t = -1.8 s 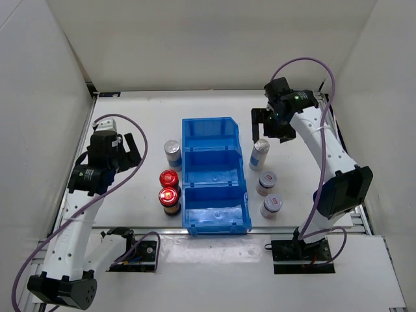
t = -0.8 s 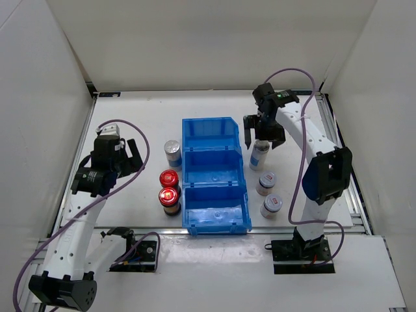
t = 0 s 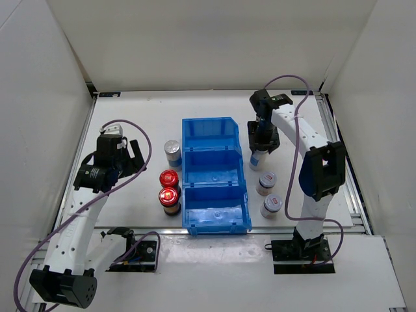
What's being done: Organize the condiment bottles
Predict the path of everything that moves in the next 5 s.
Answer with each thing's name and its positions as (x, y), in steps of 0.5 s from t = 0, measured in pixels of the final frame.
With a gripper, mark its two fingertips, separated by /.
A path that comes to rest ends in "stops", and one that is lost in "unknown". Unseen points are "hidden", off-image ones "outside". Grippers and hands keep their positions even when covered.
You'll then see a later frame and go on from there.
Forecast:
silver-capped shaker with blue label: (259, 155) (247, 126) (234, 125) (226, 134) stops
silver-capped shaker with blue label: (174, 155) (174, 155) (174, 155) (174, 155) (174, 155) (174, 155) (174, 155) (169, 141) (163, 118) (187, 119) (200, 132)
robot's left gripper: (119, 170)/(142, 164) (118, 170)/(141, 163) (119, 170)/(142, 163) (121, 164)/(144, 157) (139, 145)/(160, 140) (168, 136)/(189, 135) (163, 143)/(185, 141) (162, 150)/(180, 147) (151, 123)/(168, 120) (187, 103)/(204, 102) (192, 126)/(208, 124)
robot's right gripper: (254, 153)/(269, 152) (253, 127)/(268, 126) (223, 130)/(237, 128) (218, 136)/(239, 133) (228, 113)/(252, 111) (250, 114)/(275, 114) (251, 121)/(276, 121) (251, 122)/(275, 122) (252, 122)/(276, 122) (253, 124)/(278, 124) (258, 127)/(283, 127)

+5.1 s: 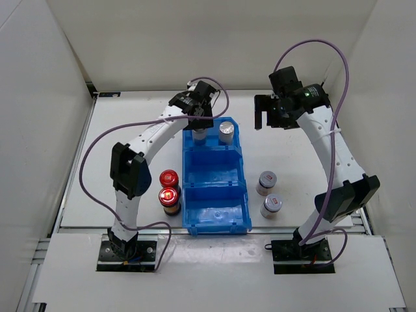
small white-lidded jar: (266, 183) (266, 183) (266, 183) (266, 183) (266, 183) (255, 162) (242, 146) (238, 152) (233, 159) (229, 165) (229, 167)
robot's left gripper: (191, 129)/(207, 127) (187, 133)/(207, 131) (168, 117)/(191, 112) (131, 137)/(154, 129) (121, 147)/(145, 139) (122, 156)/(145, 148) (124, 159)/(147, 151) (124, 161)/(147, 153) stops
robot's right gripper: (258, 128)/(284, 127) (261, 134)/(287, 134) (264, 157)/(288, 160) (258, 177)/(279, 180) (258, 185)/(276, 186) (257, 175)/(273, 176) (233, 149)/(250, 148) (222, 160)/(237, 157) (224, 170)/(238, 165) stops

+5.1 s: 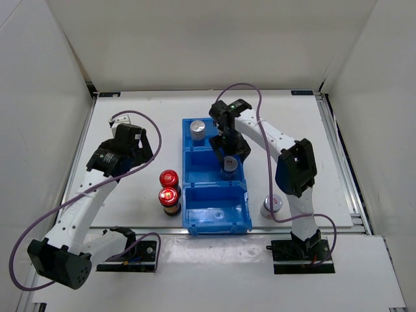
small white-lidded jar: (271, 205) (271, 205) (271, 205) (271, 205) (271, 198) (248, 149) (209, 167) (207, 170) stops
robot's left gripper: (123, 162)/(146, 155) (125, 164)/(149, 158) (129, 170)/(153, 164) (128, 169)/(152, 164) (127, 169)/(151, 164) (126, 169)/(150, 164) (126, 168)/(150, 164) (125, 169)/(149, 165) (125, 170)/(149, 166) (137, 169)/(161, 170) (156, 173)/(177, 177)
robot's right gripper: (223, 168)/(241, 162) (256, 183)/(282, 182) (262, 208)/(287, 211) (261, 208)/(281, 211) (263, 199)/(279, 201) (240, 155)/(258, 153) (202, 174)/(215, 167) (202, 178)/(214, 170) (202, 180)/(217, 170) (199, 161)/(220, 151) (209, 155)/(233, 146)

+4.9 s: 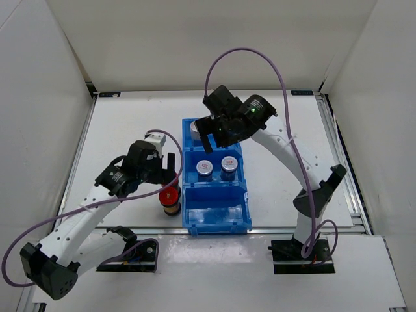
red-lidded sauce jar: (170, 183) (170, 183) (170, 183) (169, 182) (167, 180) (162, 167) (171, 163) (190, 179) (201, 196) (200, 202) (197, 202)
robot's left gripper: (153, 171)/(175, 175) (161, 176)/(181, 181) (157, 178)/(178, 182) (157, 178)/(177, 181) (156, 177)/(174, 179) (148, 170)/(167, 172) (161, 143)/(181, 149) (177, 168)/(195, 178) (196, 188)/(210, 201) (191, 194)/(205, 206) (188, 187)/(206, 201)
robot's right gripper: (207, 151)/(231, 142) (215, 158)/(239, 149) (220, 160)/(245, 151) (222, 160)/(246, 152) (222, 160)/(246, 152) (223, 159)/(248, 151) (228, 155)/(252, 148) (234, 157)/(259, 150) (241, 152)/(266, 147) (244, 155)/(270, 150) (244, 155)/(269, 150)

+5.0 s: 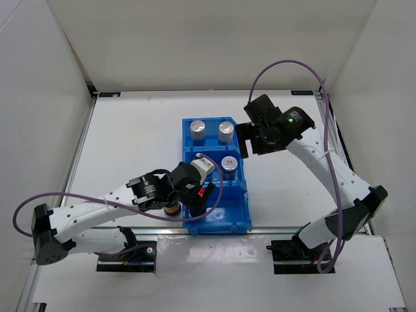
red-lidded sauce jar: (170, 201) (170, 201) (170, 201) (170, 201) (170, 201) (170, 200) (165, 183) (203, 168) (240, 200) (231, 200) (228, 201)
robot's left gripper: (188, 187)/(206, 201) (180, 159)/(203, 172) (112, 157)/(138, 147) (106, 157)/(134, 149) (91, 155)/(122, 149) (93, 156)/(124, 153) (92, 152)/(124, 150) (99, 141)/(131, 140) (132, 148)/(161, 152) (143, 153)/(170, 158) (143, 153)/(170, 158)
robot's right gripper: (244, 155)/(269, 150) (230, 158)/(253, 151) (187, 182)/(201, 165) (167, 204)/(177, 183) (166, 206)/(176, 186) (165, 207)/(175, 190) (158, 192)/(169, 177) (193, 166)/(209, 152) (234, 201)/(250, 190) (218, 198)/(233, 188) (218, 199)/(233, 189)

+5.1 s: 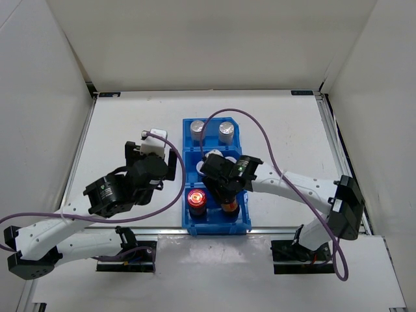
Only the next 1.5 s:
robot's right gripper: (218, 199)/(233, 189) (220, 198)/(238, 187) (221, 195)/(243, 184) (227, 155)/(253, 149)

